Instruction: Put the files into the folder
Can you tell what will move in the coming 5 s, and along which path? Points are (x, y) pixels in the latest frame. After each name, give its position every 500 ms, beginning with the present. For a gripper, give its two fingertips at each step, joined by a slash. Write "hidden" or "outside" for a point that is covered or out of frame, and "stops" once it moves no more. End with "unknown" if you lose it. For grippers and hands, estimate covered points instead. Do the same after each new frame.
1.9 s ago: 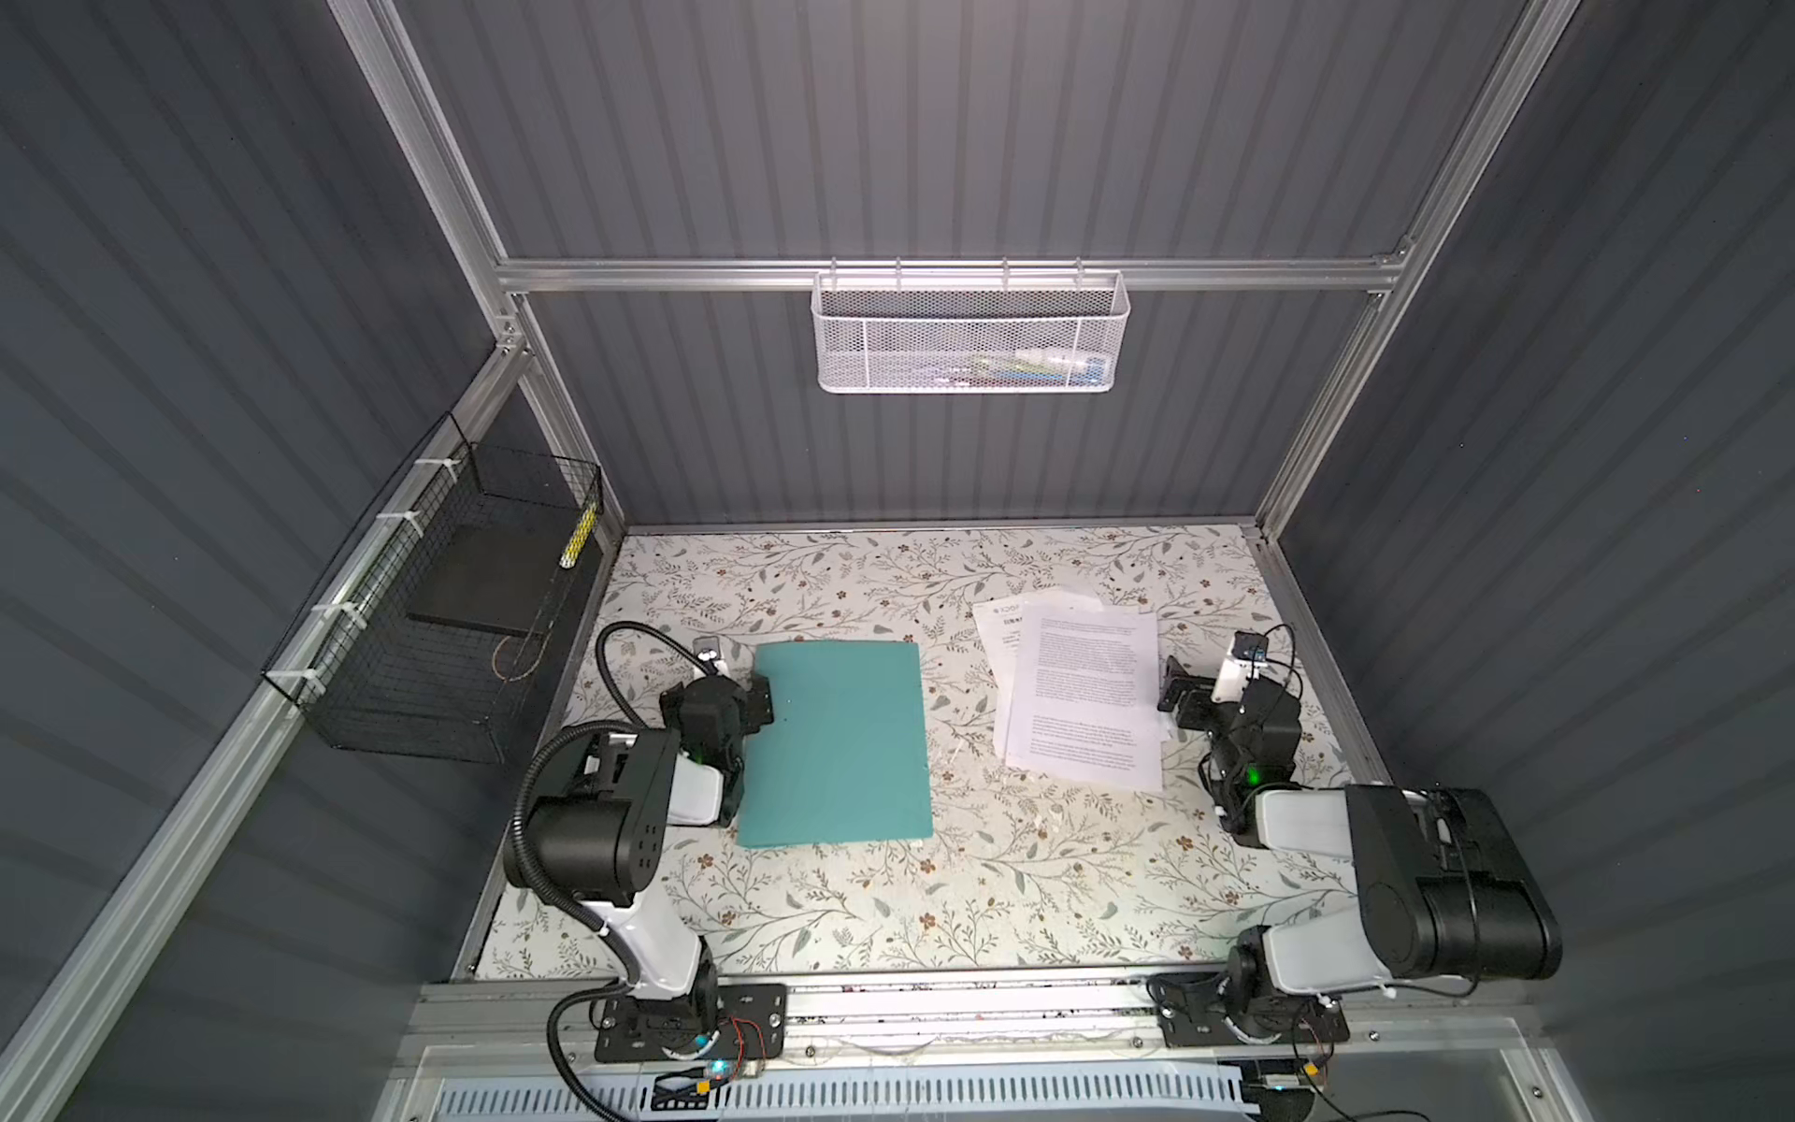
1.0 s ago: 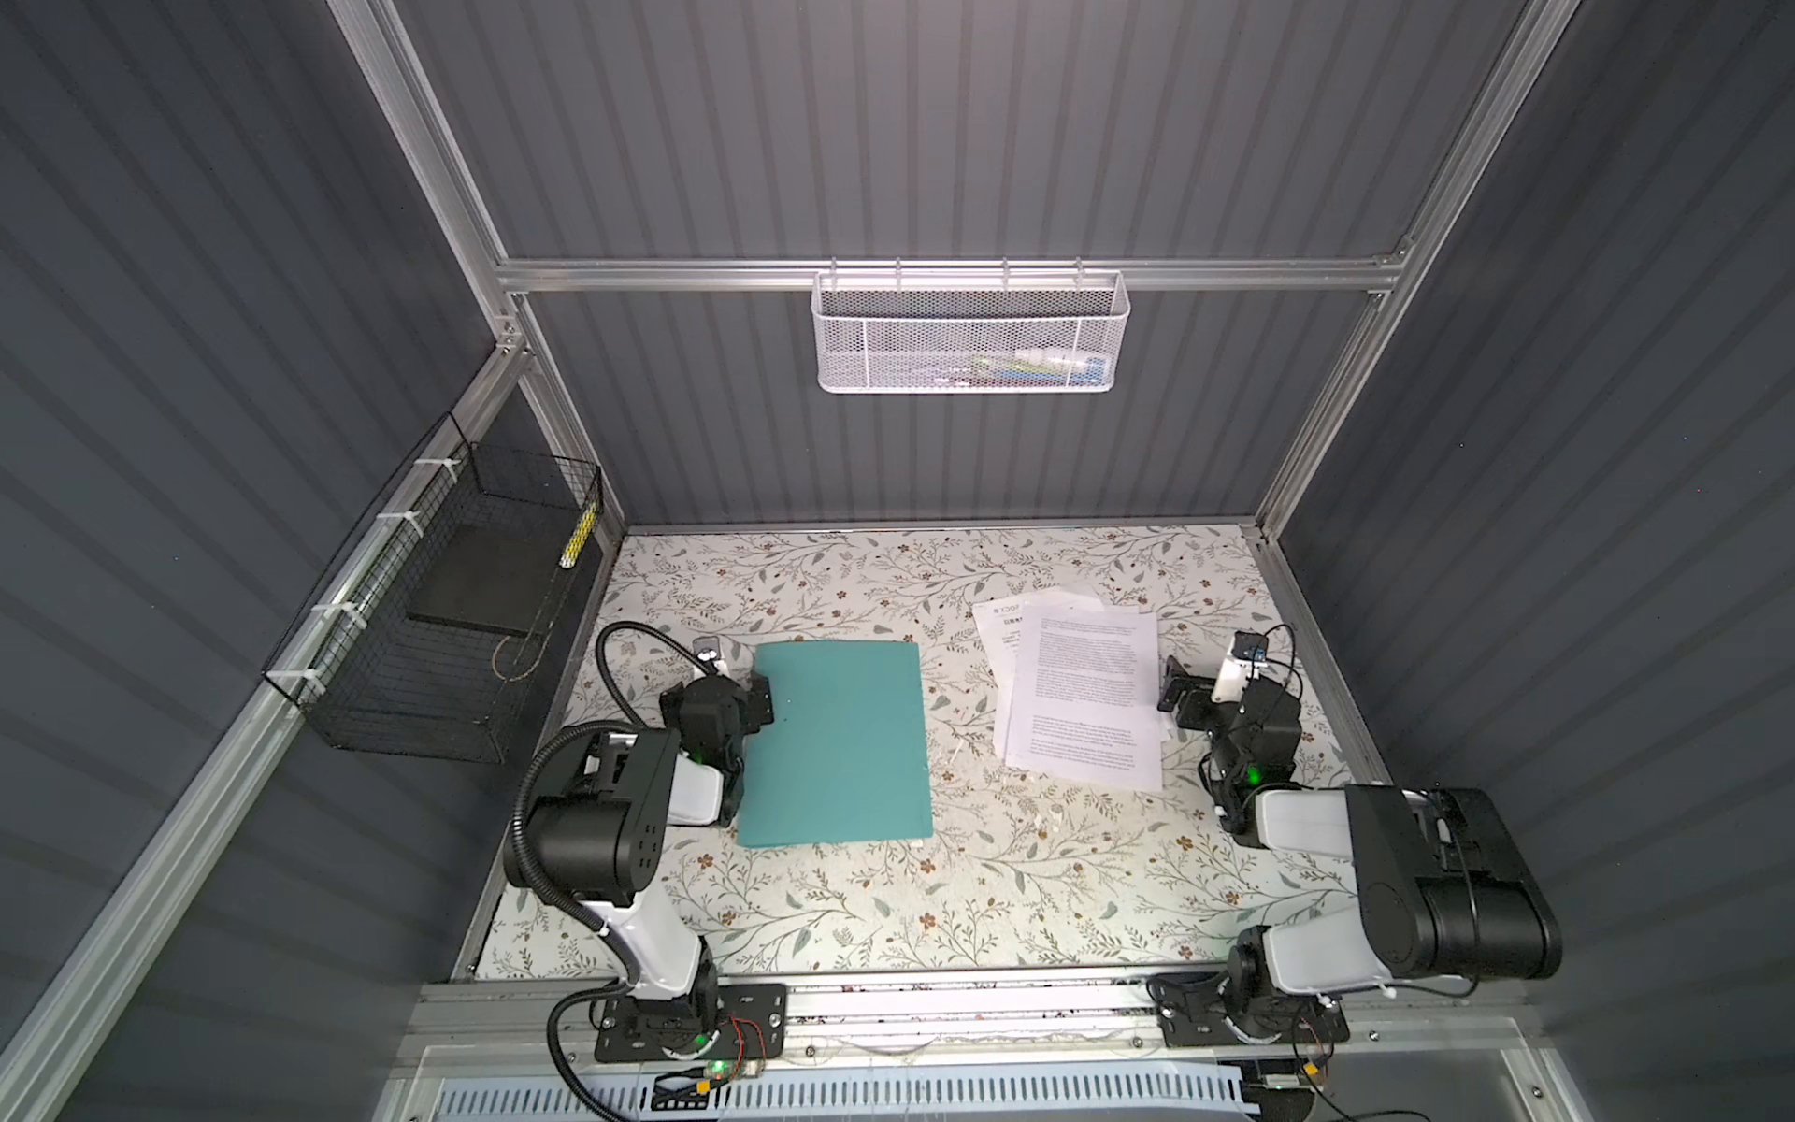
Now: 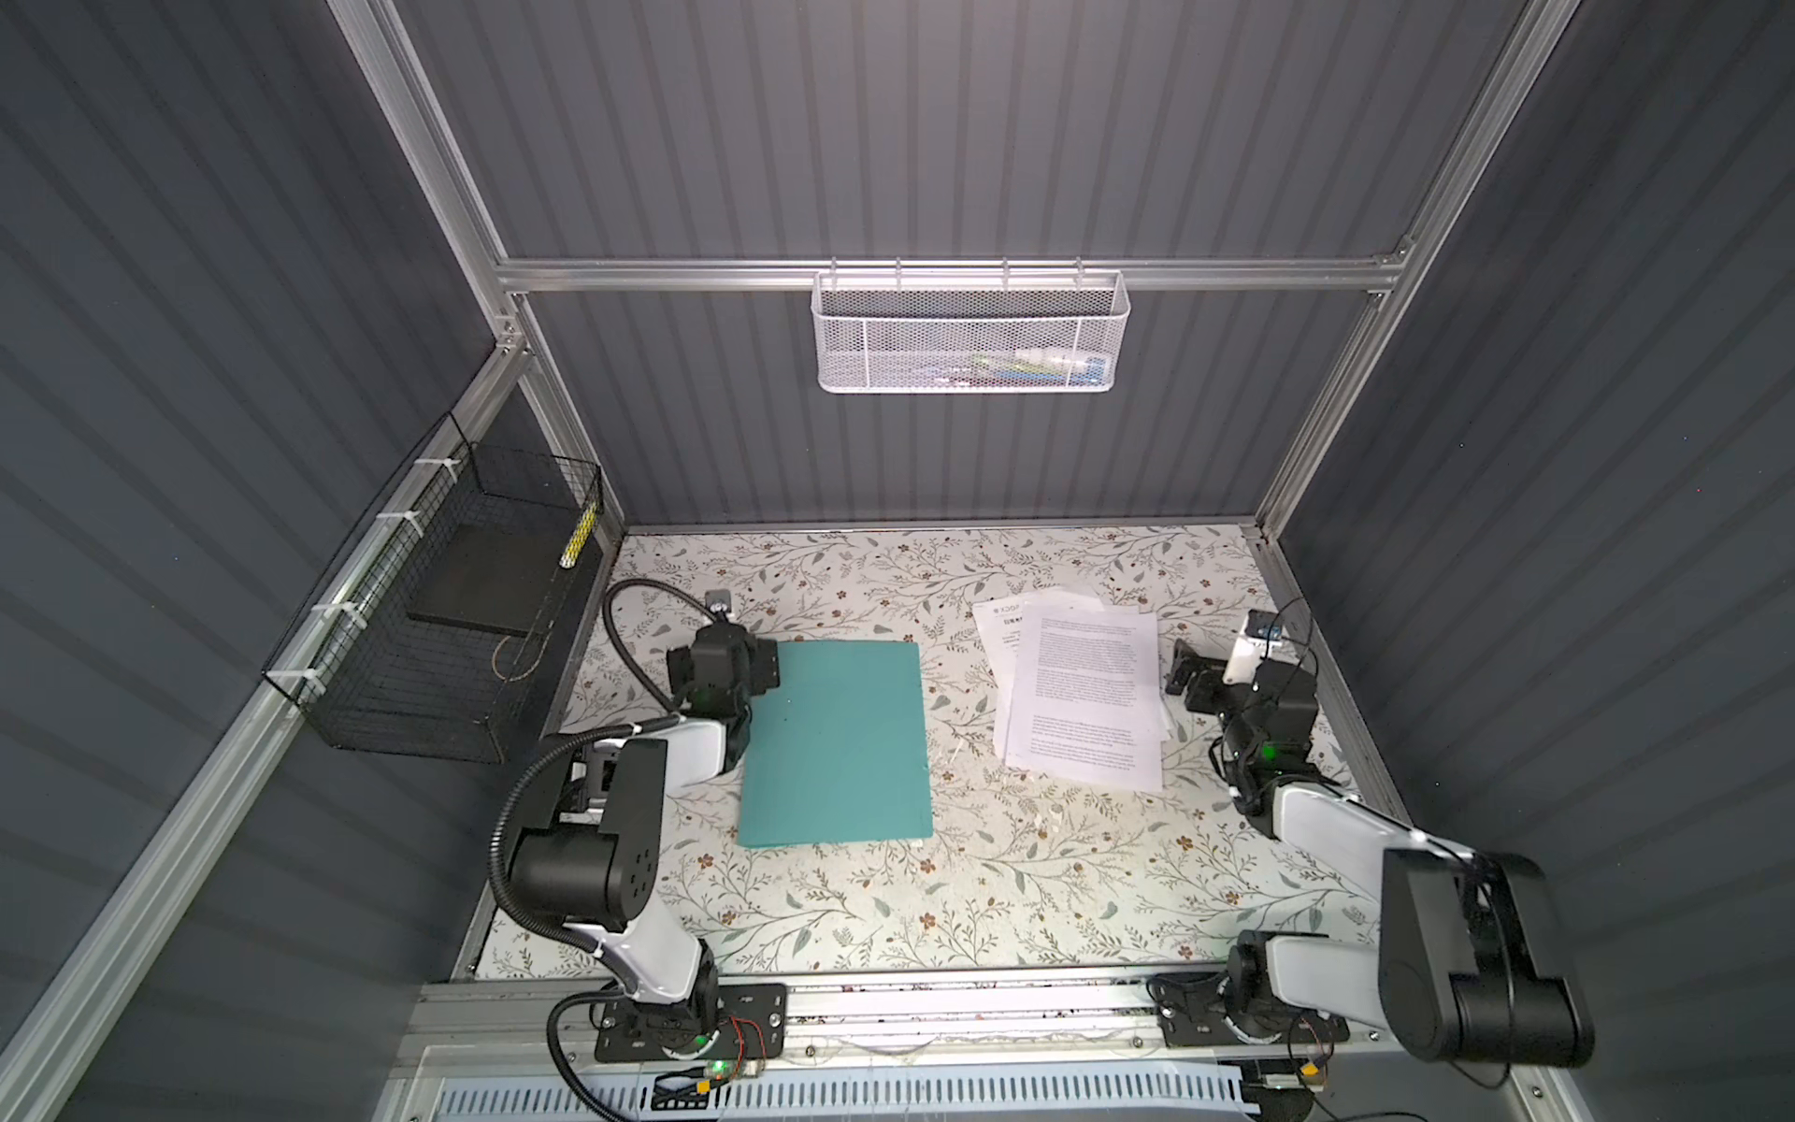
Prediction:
teal folder: (836, 738) (836, 738) (836, 738) (836, 738) (836, 738) (839, 734) (844, 726) (848, 719) (851, 714) stops
left gripper: (766, 642)/(777, 676) (783, 632)/(796, 672) (783, 675)/(803, 712) (771, 752)/(792, 780) (772, 798)/(790, 820) (782, 801)/(796, 819) (787, 791)/(801, 809) (788, 783)/(801, 803) stops
right gripper: (1178, 645)/(1170, 690) (1108, 642)/(1113, 692) (1056, 678)/(1078, 720) (1005, 689)/(1025, 717) (979, 691)/(999, 714) (974, 688)/(994, 711) (972, 687)/(993, 711) (968, 689)/(992, 714) (964, 695)/(989, 718) (956, 700)/(984, 723) (945, 704)/(976, 728)

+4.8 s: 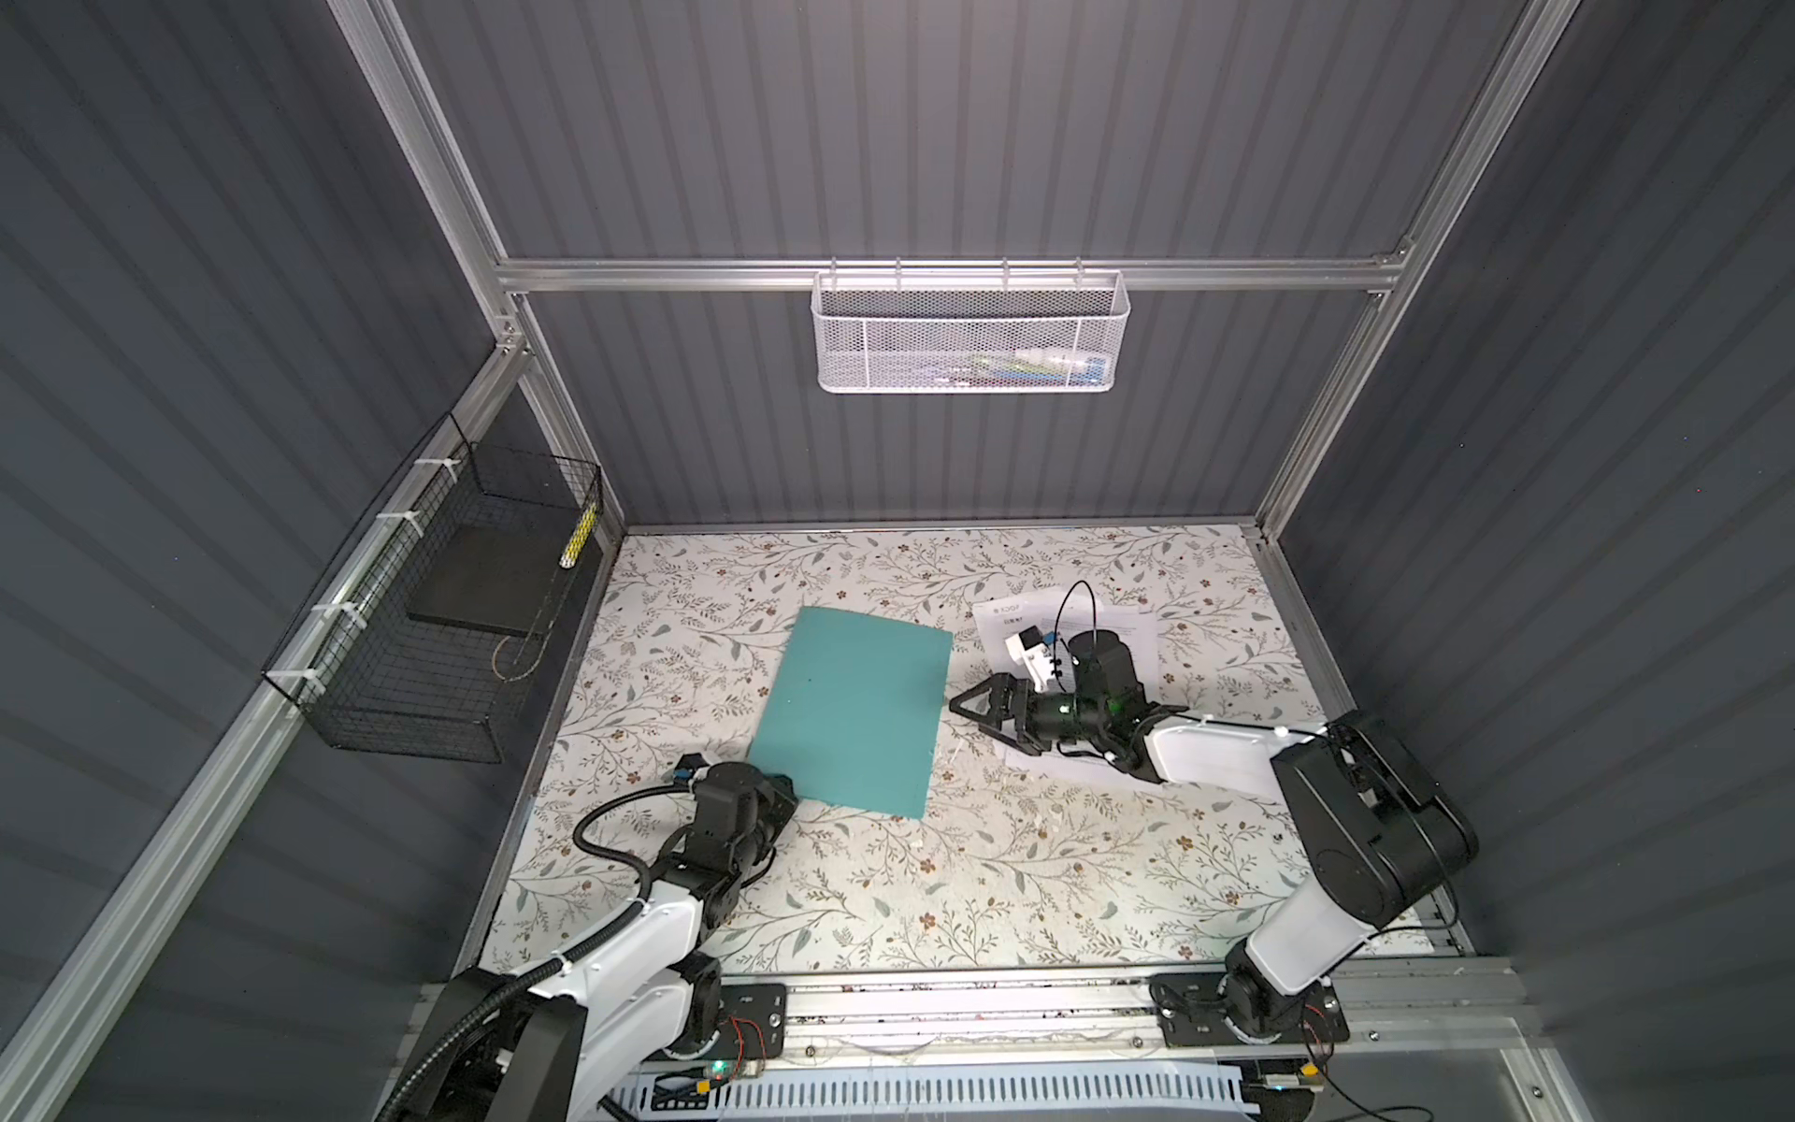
left gripper: (782, 777)/(794, 797) (781, 773)/(794, 791) (782, 769)/(796, 786) (785, 764)/(799, 783) (794, 750)/(798, 771) (804, 733)/(797, 756) (796, 752)/(788, 774) (794, 751)/(788, 770) (792, 746)/(786, 764) (790, 739)/(784, 758) (790, 729)/(784, 750)
right gripper: (948, 701)/(979, 726) (940, 707)/(971, 731) (931, 705)/(961, 726) (922, 697)/(950, 717) (908, 651)/(934, 670) (893, 596)/(916, 613) (881, 595)/(906, 609) (881, 604)/(903, 617) (881, 610)/(900, 620) (876, 618)/(896, 625) (868, 627)/(888, 633)

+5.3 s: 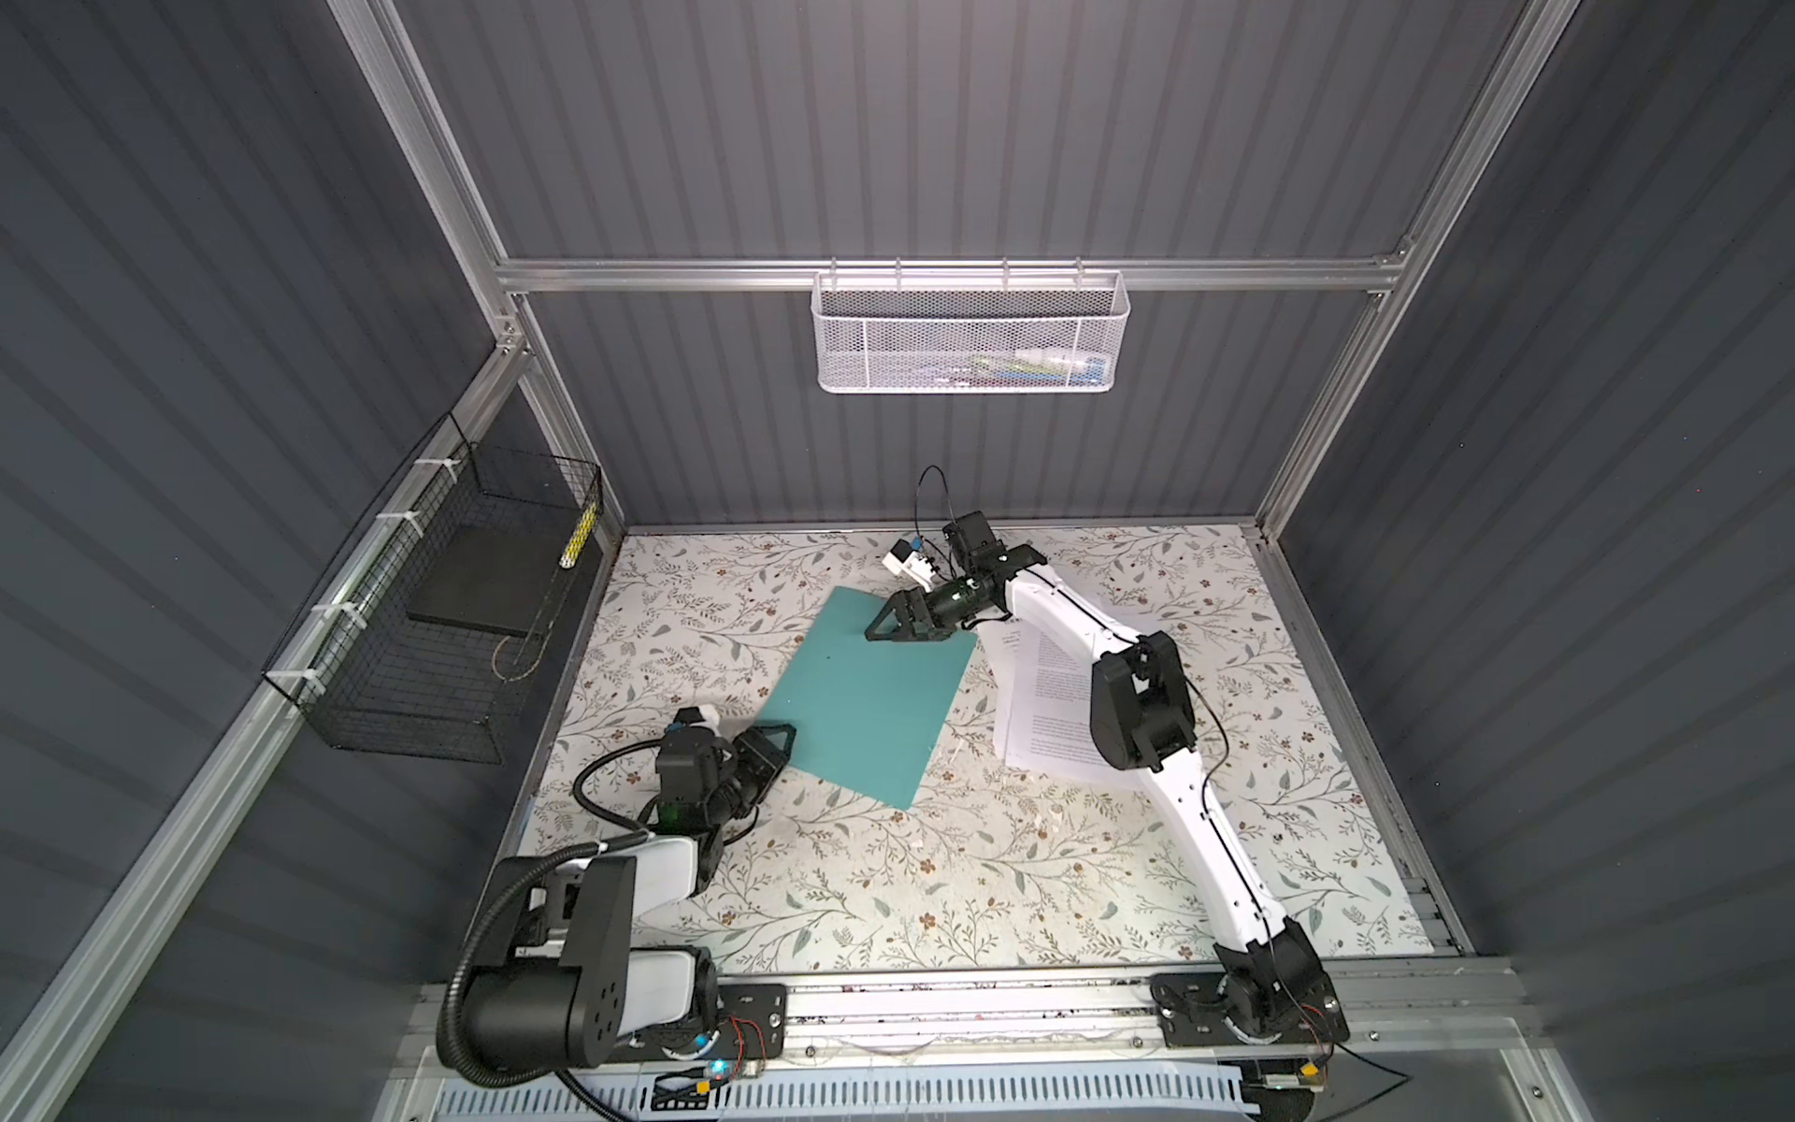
teal folder: (867, 693) (867, 693) (867, 693) (867, 693) (867, 693) (861, 697) (857, 699) (855, 701) (853, 704) (811, 698) (808, 706)
left gripper: (794, 726)/(788, 746) (784, 734)/(783, 755) (785, 735)/(785, 757) (782, 729)/(780, 752) (785, 732)/(782, 752) (785, 730)/(781, 748) (780, 730)/(776, 745) (771, 732)/(768, 743) (768, 726)/(766, 738) (726, 715)/(735, 726) (726, 728)/(735, 739)
right gripper: (864, 631)/(886, 640) (887, 596)/(910, 609) (903, 586)/(923, 600) (900, 600)/(923, 609) (892, 606)/(917, 614) (890, 612)/(913, 618) (889, 616)/(910, 623) (889, 620)/(909, 628) (892, 617)/(914, 626) (926, 572)/(959, 603) (908, 656)/(935, 687)

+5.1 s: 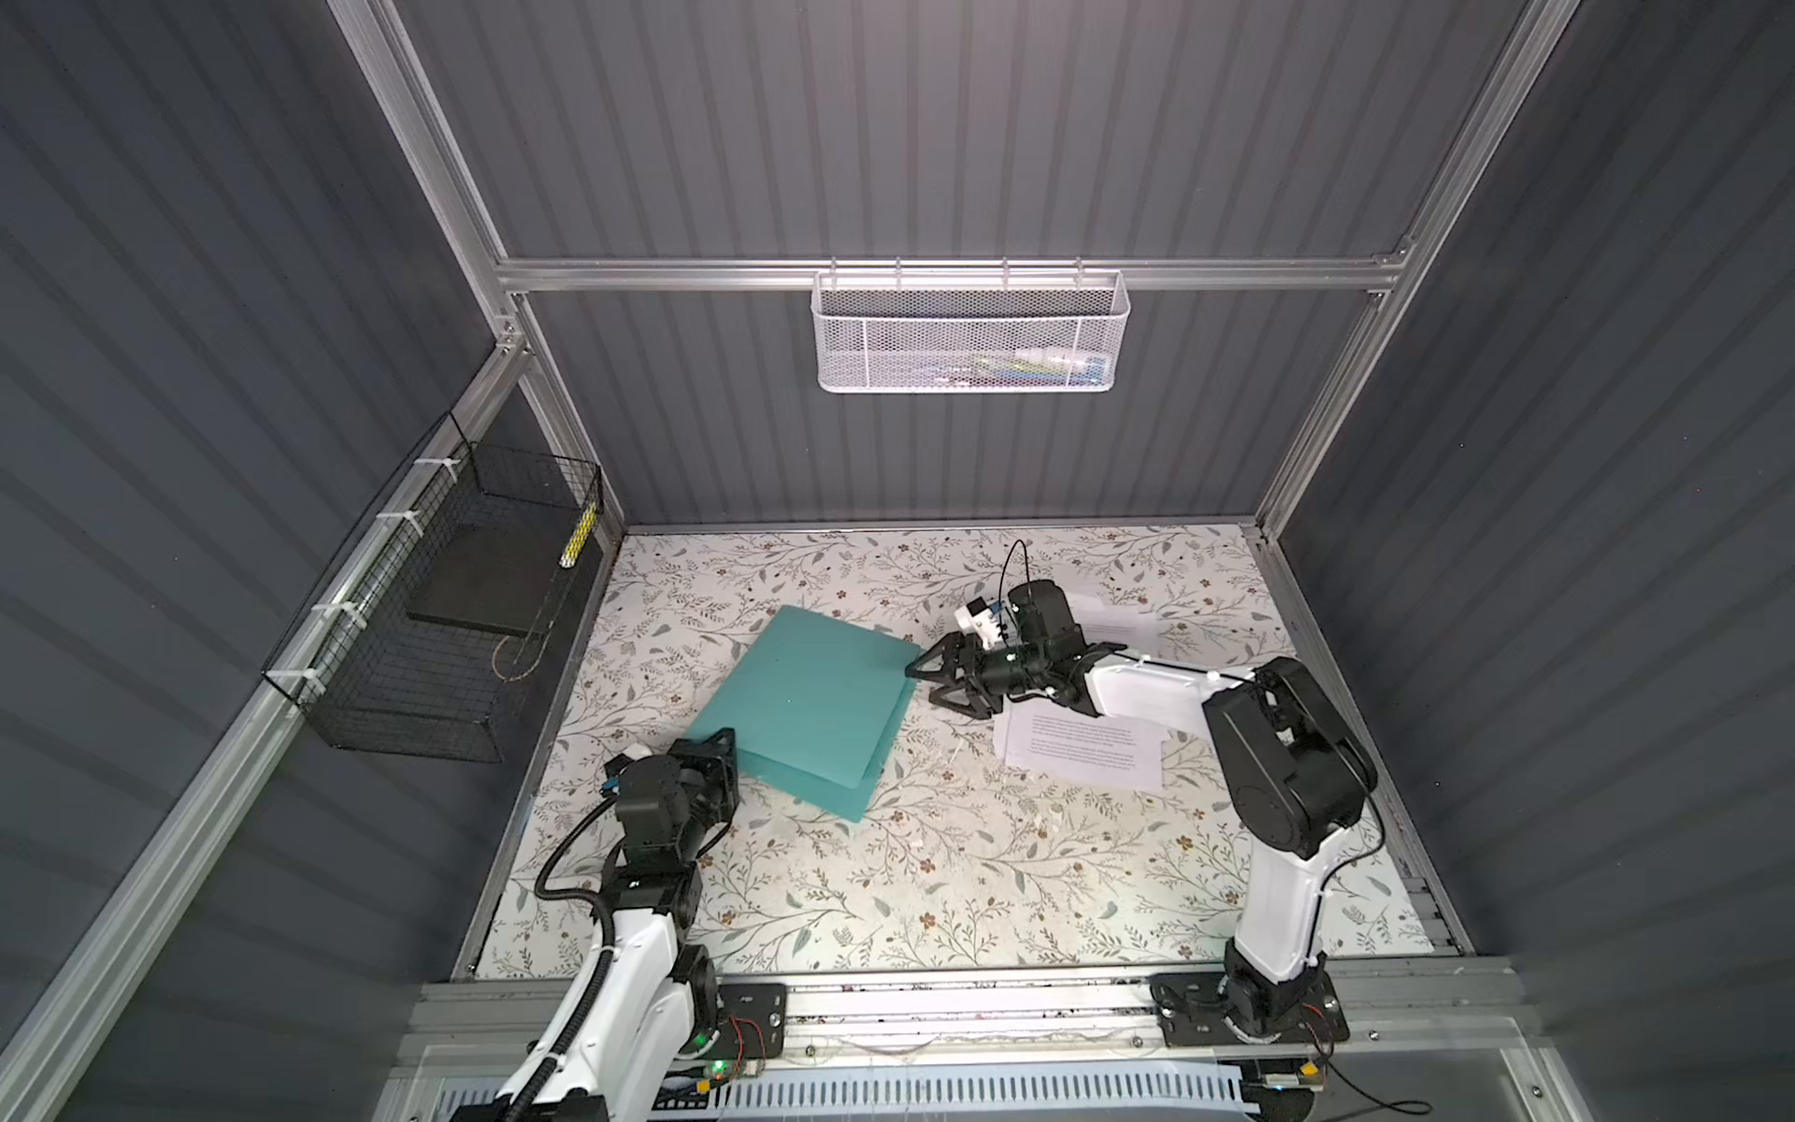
teal folder: (808, 707) (808, 707) (812, 707) (824, 707) (845, 703) (858, 697) (867, 694) (871, 691) (871, 689) (868, 685) (884, 690)
left gripper: (726, 729)/(735, 741) (726, 726)/(735, 738) (729, 722)/(738, 737) (736, 710)/(747, 733) (770, 740)/(782, 773) (797, 728)/(811, 768) (859, 700)/(871, 742) (896, 676)/(913, 712) (906, 671)/(925, 704) stops
right gripper: (906, 668)/(931, 698) (886, 690)/(909, 718) (873, 703)/(888, 725) (868, 693)/(875, 704) (866, 671)/(872, 680) (864, 662)/(872, 671) (864, 655)/(872, 664) (876, 637)/(885, 648) (881, 628)/(889, 640) (881, 628)/(889, 640) (887, 605)/(900, 625)

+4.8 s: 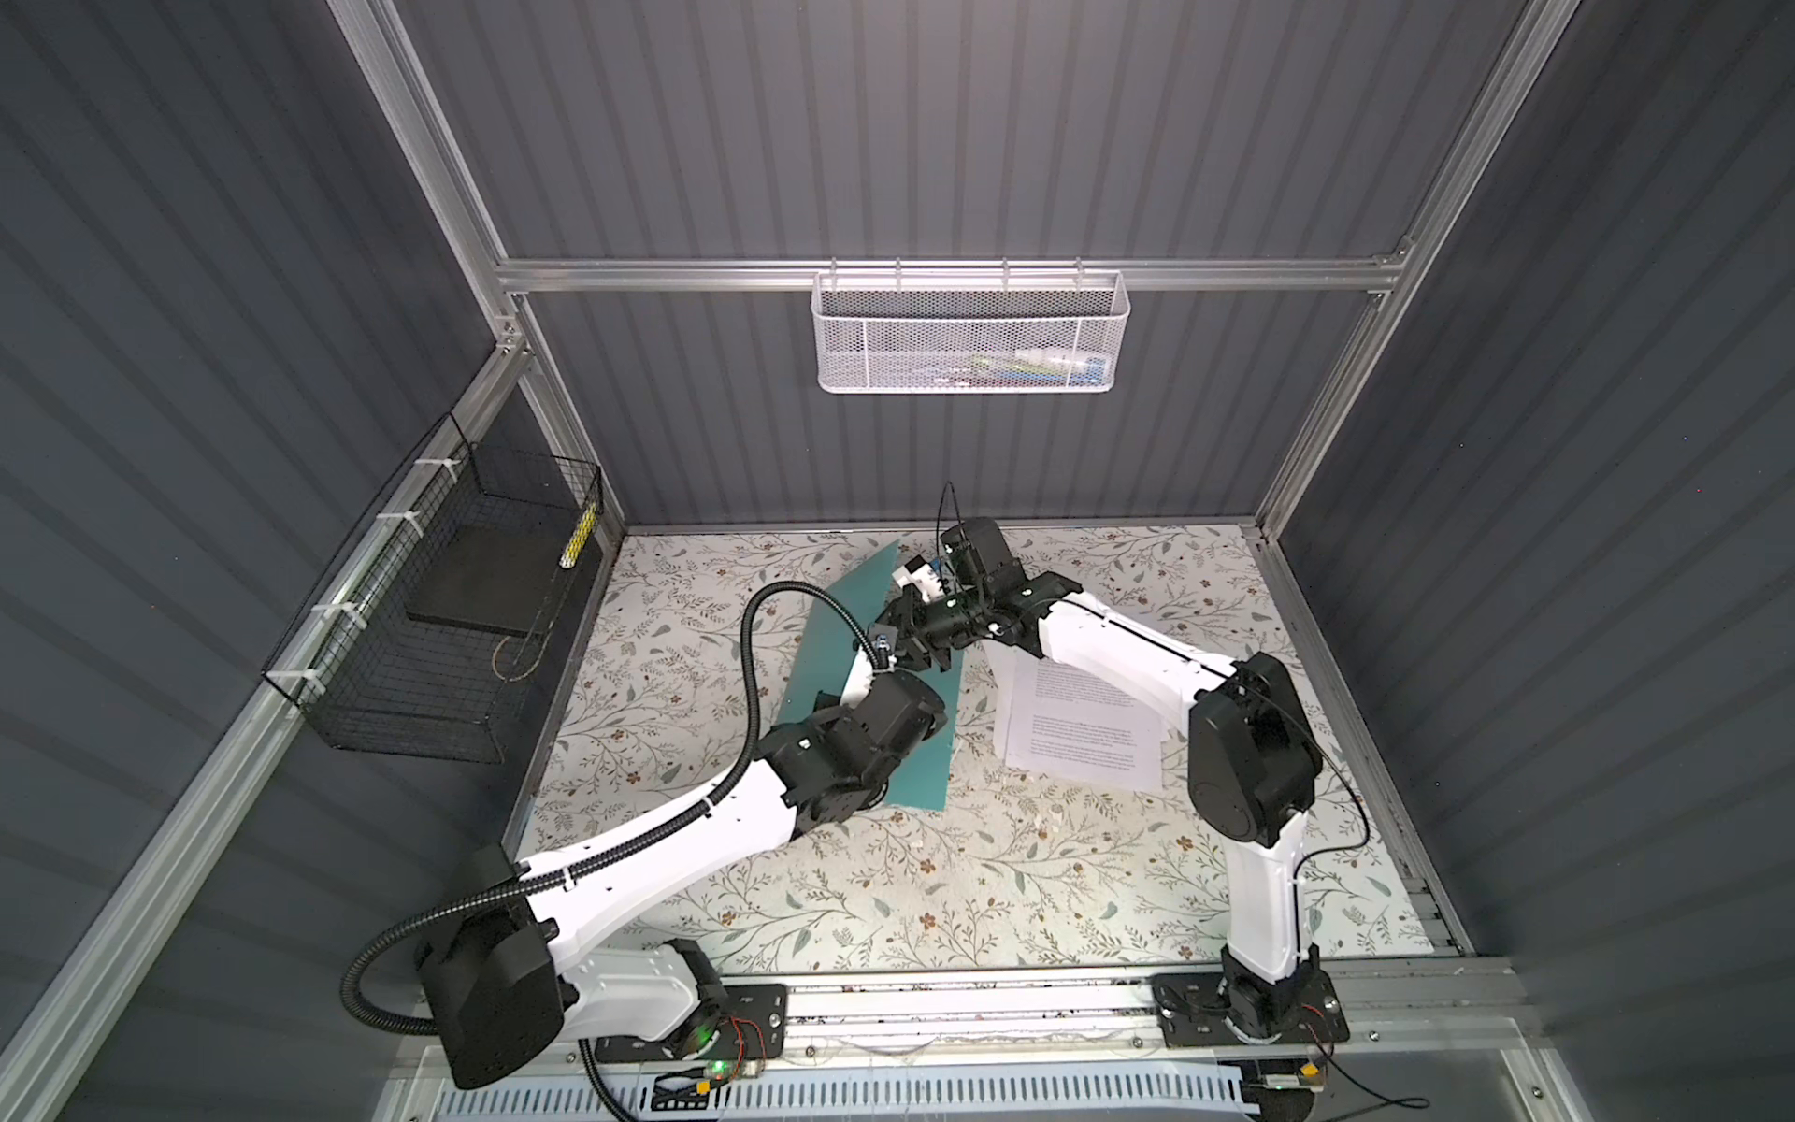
teal folder: (869, 682) (914, 707) (898, 707) (895, 707) (884, 704) stops
printed paper sheet: (1085, 696) (1113, 693) stops
stack of printed papers: (1069, 682) (1094, 679) stops
left gripper: (914, 673)/(934, 704) (886, 662)/(909, 693) (856, 676)/(881, 707) (846, 686)/(871, 714) (822, 670)/(842, 693) (783, 704)/(800, 730) (754, 714)/(770, 743) (739, 691)/(757, 724) (747, 661)/(766, 702) (837, 640)/(850, 684) (909, 654)/(917, 693)
right gripper: (875, 623)/(883, 634) (912, 569)/(934, 609) (928, 634)/(948, 659) (933, 706)/(948, 716) (945, 743)/(959, 752) (942, 743)/(957, 753) (935, 744)/(952, 756) (924, 742)/(941, 754) (936, 715)/(953, 733) (1043, 636)/(1064, 659) (1164, 600)/(1193, 628)

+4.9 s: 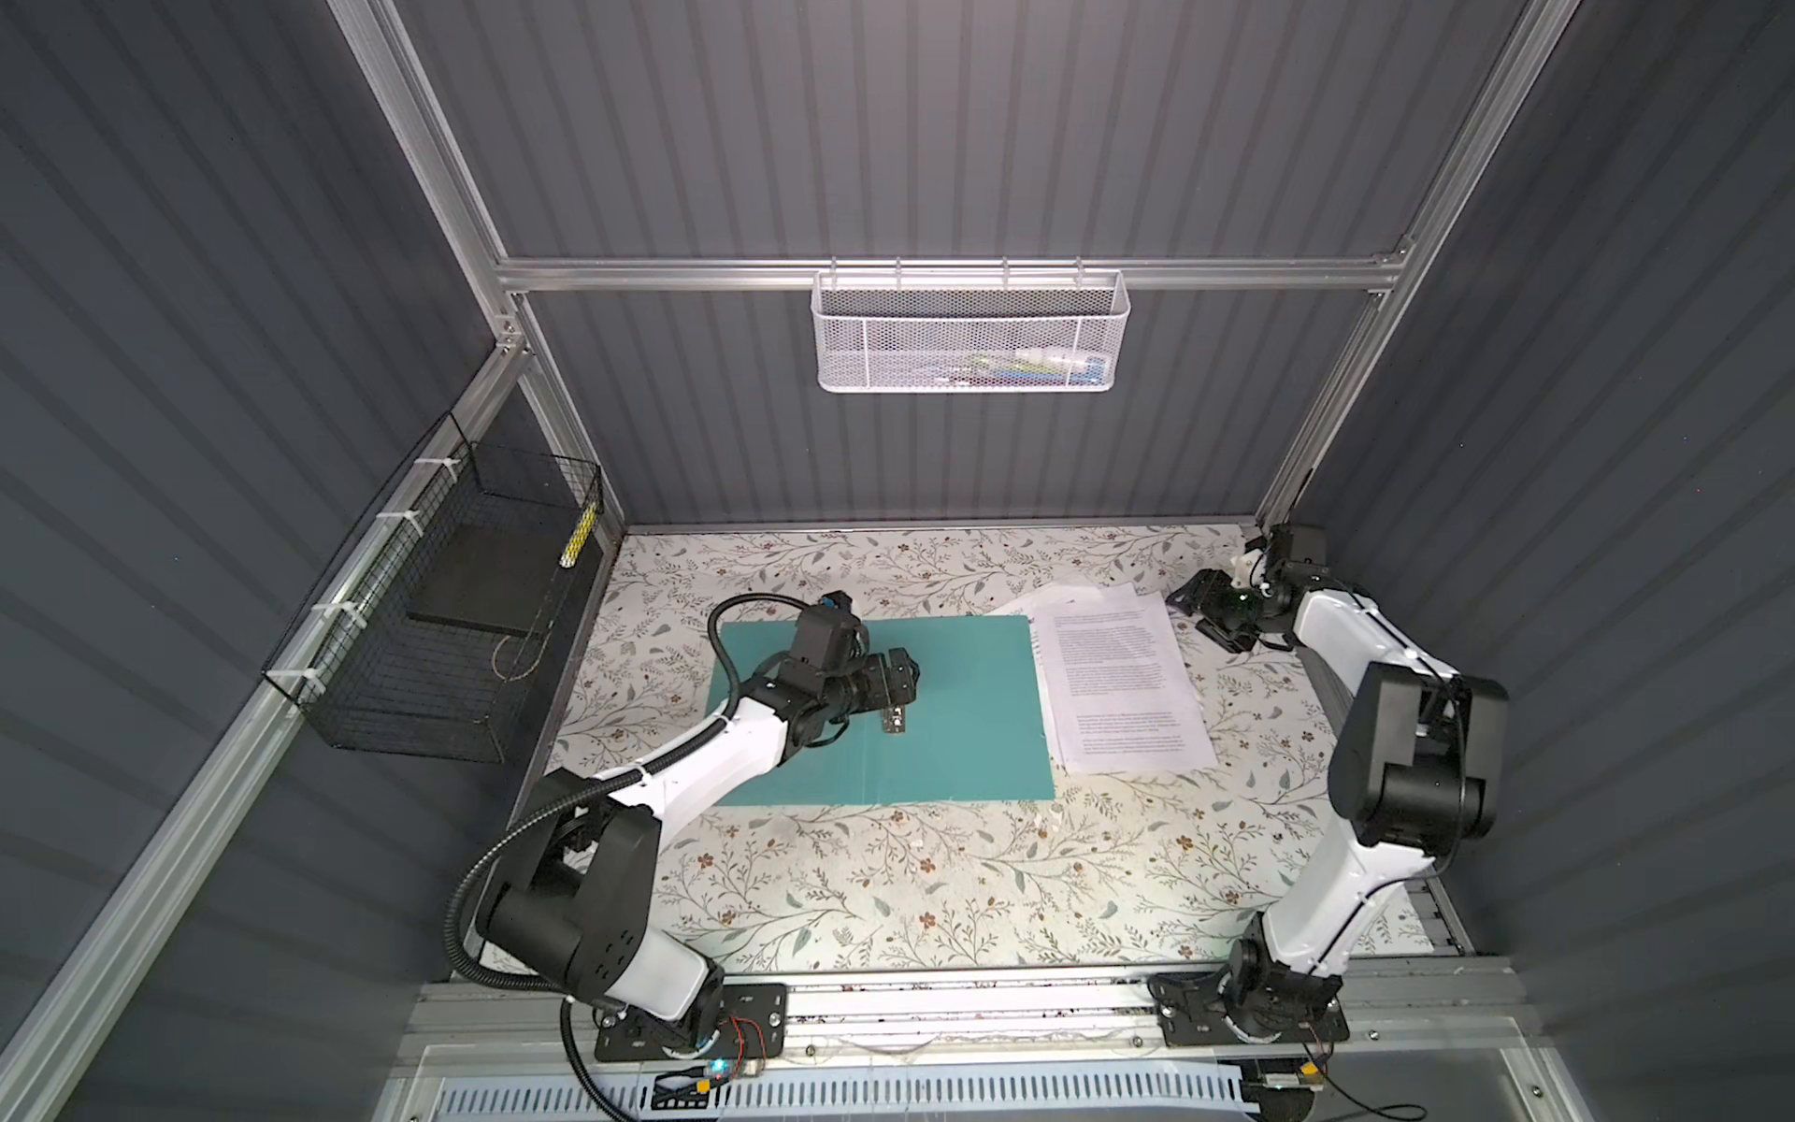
printed paper sheet: (1125, 684) (1125, 684) (1125, 684) (1122, 686) (1119, 688) (1120, 691) (1121, 694) (1121, 692) (1109, 673) (1050, 627) (981, 591)
left gripper: (909, 654)/(917, 693) (910, 654)/(919, 693) (912, 654)/(920, 693) (913, 654)/(921, 693) (915, 655)/(923, 694) (916, 659)/(924, 697) (917, 663)/(925, 700) (917, 664)/(926, 700) (913, 654)/(921, 691) (864, 634)/(874, 677) (818, 624)/(830, 672)
right gripper: (1167, 597)/(1195, 626) (1155, 610)/(1184, 636) (1146, 616)/(1175, 641) (1138, 618)/(1163, 641) (1132, 625)/(1155, 643) (1137, 631)/(1159, 646) (1142, 636)/(1164, 649) (1148, 637)/(1167, 647) (1149, 613)/(1160, 621) (1063, 565)/(1071, 574) (971, 533)/(977, 541)

